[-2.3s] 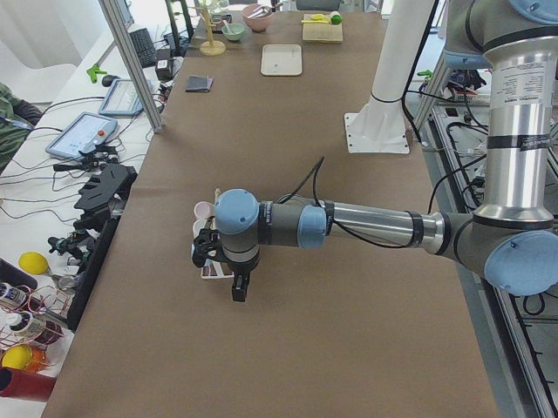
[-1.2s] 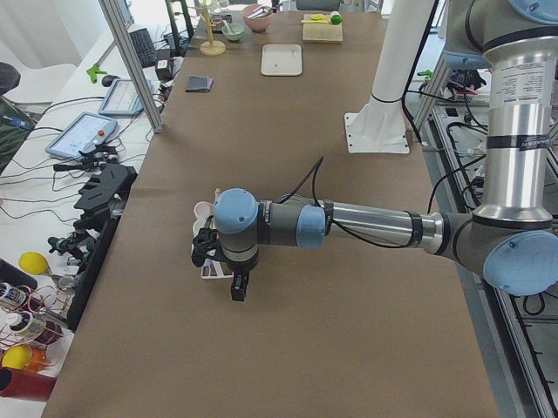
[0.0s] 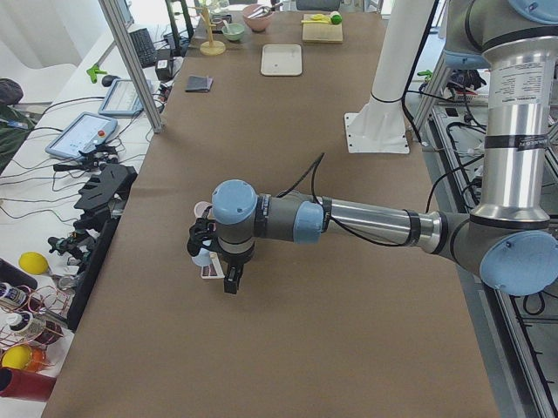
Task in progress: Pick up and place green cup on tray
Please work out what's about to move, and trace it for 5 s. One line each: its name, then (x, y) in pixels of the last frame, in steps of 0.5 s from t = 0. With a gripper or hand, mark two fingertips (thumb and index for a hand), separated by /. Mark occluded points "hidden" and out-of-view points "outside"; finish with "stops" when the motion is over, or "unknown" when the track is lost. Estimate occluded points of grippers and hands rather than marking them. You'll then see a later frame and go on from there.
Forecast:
robot's left gripper: (235, 287)/(243, 256) (234, 283)/(244, 253) (231, 270)/(242, 240) (229, 255)/(242, 228) (235, 233)/(251, 211) (245, 223)/(263, 206) (247, 218)/(267, 206) (244, 211)/(266, 206) (236, 206)/(261, 211) (233, 196)/(259, 208) (229, 189)/(251, 203)
robot's right gripper: (275, 12)/(276, 5) (274, 12)/(275, 5) (274, 15)/(275, 7) (273, 20)/(275, 13) (273, 29)/(276, 22) (275, 34)/(277, 28) (276, 40)/(277, 33) (275, 44)/(277, 38) (276, 49)/(277, 44) (277, 48)/(278, 47) (277, 49)/(277, 48)

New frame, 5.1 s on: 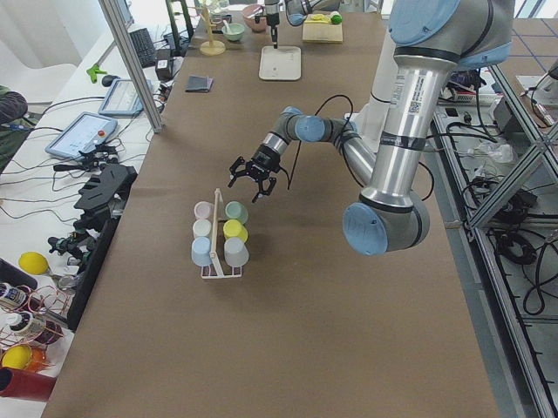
green cup: (236, 212) (236, 212) (236, 212) (236, 212) (235, 211) (233, 211) (233, 210) (233, 208) (233, 206) (235, 190) (237, 173)
cream rectangular tray: (280, 63) (267, 71) (262, 89) (262, 114) (265, 126) (269, 133) (270, 136) stops
person's hand: outside (1, 117)/(4, 122) (3, 121)/(6, 127) (8, 128)/(9, 134) (8, 129)/(11, 137) (8, 129)/(11, 137) outside outside outside outside outside
robot's left gripper: (229, 189)/(251, 203) (231, 197)/(252, 210) (229, 200)/(249, 215) (226, 205)/(245, 219) (225, 207)/(243, 222) (224, 209)/(241, 222) (224, 210)/(237, 221) (222, 208)/(235, 219) (225, 206)/(238, 217) (229, 193)/(243, 204) (229, 171)/(242, 183)
robot's right gripper: (277, 49)/(277, 49) (261, 53)/(261, 53) (255, 74)/(255, 73) (258, 95)/(258, 94) (261, 106)/(262, 105) (263, 111)/(263, 110) (264, 112)/(264, 111) (246, 84)/(249, 78) (253, 45)/(255, 37) (273, 16)/(274, 9) (281, 5)/outside

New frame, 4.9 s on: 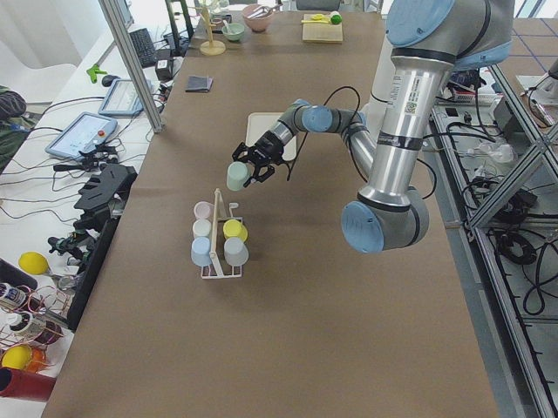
green cup: (237, 176) (234, 155) (232, 145) (236, 140) (241, 131) (249, 119) (256, 107) (259, 112) (264, 117) (267, 120) (267, 123)
person's hand: outside outside (23, 114)/(29, 119) (27, 113)/(35, 115) (30, 112)/(39, 111) stops
robot's left gripper: (229, 175)/(243, 187) (225, 149)/(237, 162) (223, 140)/(233, 154) (227, 132)/(237, 146) (234, 124)/(245, 134) (245, 108)/(257, 112) (248, 101)/(261, 100) (251, 111)/(264, 107) (260, 116)/(273, 111) (261, 119)/(273, 114) (260, 123)/(272, 118)

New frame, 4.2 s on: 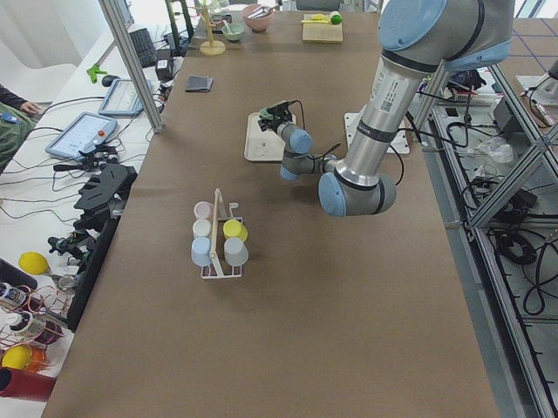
green cup: (267, 118) (267, 121) (267, 124) (268, 127) (270, 129) (272, 131) hidden hidden hidden hidden hidden
robot's left gripper: (261, 117)/(274, 112) (260, 121)/(273, 116) (260, 124)/(272, 119) (260, 127)/(274, 121) (259, 130)/(277, 124) (260, 122)/(278, 116) (247, 119)/(264, 113) (221, 138)/(238, 136) (200, 156)/(215, 159) (192, 167)/(209, 165) (193, 182)/(208, 168)

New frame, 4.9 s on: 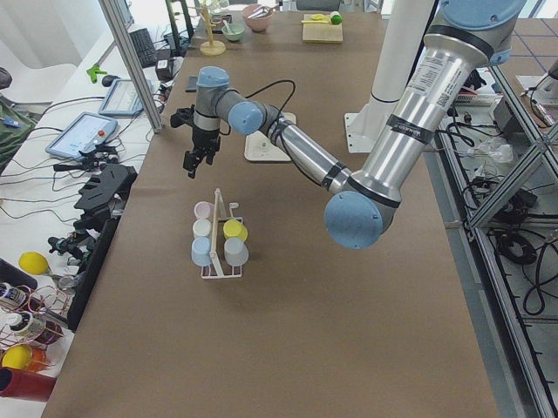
robot's left gripper: (192, 178)/(208, 166) (203, 229)/(213, 204) (240, 285)/(244, 255) (261, 304)/(265, 273) (262, 305)/(266, 274) (262, 307)/(266, 276) (261, 304)/(265, 273) (258, 300)/(263, 269) (260, 303)/(265, 272) (266, 307)/(270, 276) (277, 319)/(279, 287)

